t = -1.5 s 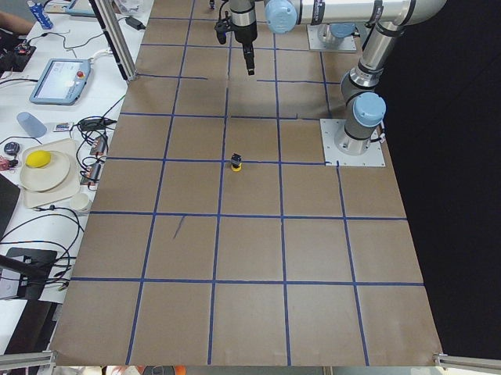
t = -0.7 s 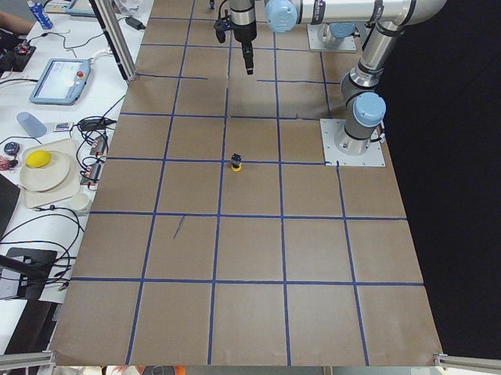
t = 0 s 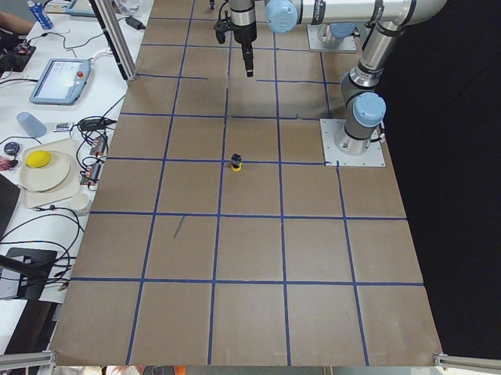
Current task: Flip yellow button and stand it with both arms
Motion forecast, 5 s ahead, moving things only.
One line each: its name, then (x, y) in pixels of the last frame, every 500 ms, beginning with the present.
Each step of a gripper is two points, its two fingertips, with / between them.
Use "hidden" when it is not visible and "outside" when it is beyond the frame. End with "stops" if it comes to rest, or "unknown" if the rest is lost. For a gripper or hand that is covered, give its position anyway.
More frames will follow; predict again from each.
yellow and black push button: (236, 162) (236, 162) (236, 162) (236, 162) (236, 162) (236, 162) (236, 162) (236, 162) (235, 160) (231, 147) (226, 113)
robot's left gripper: (250, 78)/(248, 63) (251, 90)/(247, 75) (249, 128)/(248, 110) (243, 159)/(248, 141) (241, 166)/(248, 149) (238, 169)/(246, 152) (239, 170)/(246, 154) (238, 168)/(244, 155) (239, 166)/(243, 157) (233, 155)/(236, 148) (229, 116)/(229, 109)

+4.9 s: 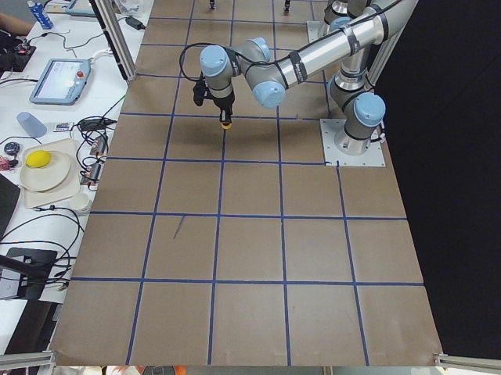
yellow and black push button: (226, 121) (225, 79) (224, 36) (223, 2) hidden hidden hidden hidden hidden hidden hidden
robot's left gripper: (229, 124)/(230, 117) (226, 76)/(224, 68) (228, 28)/(223, 21) (232, 9)/(226, 3) outside outside outside outside outside (238, 9)/outside (230, 35)/(215, 17)

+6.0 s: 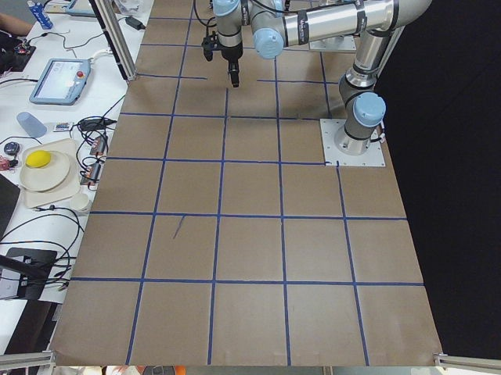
robot's left gripper: (236, 88)/(234, 70) (250, 86)/(249, 70) (259, 90)/(257, 75) (263, 87)/(261, 71) (257, 83)/(256, 68) (254, 78)/(255, 63) (256, 78)/(257, 63) stops
robot's right gripper: outside outside (241, 3)/outside (242, 6)/(245, 3) outside outside outside outside (246, 1)/(251, 2) (245, 0)/(253, 1) outside

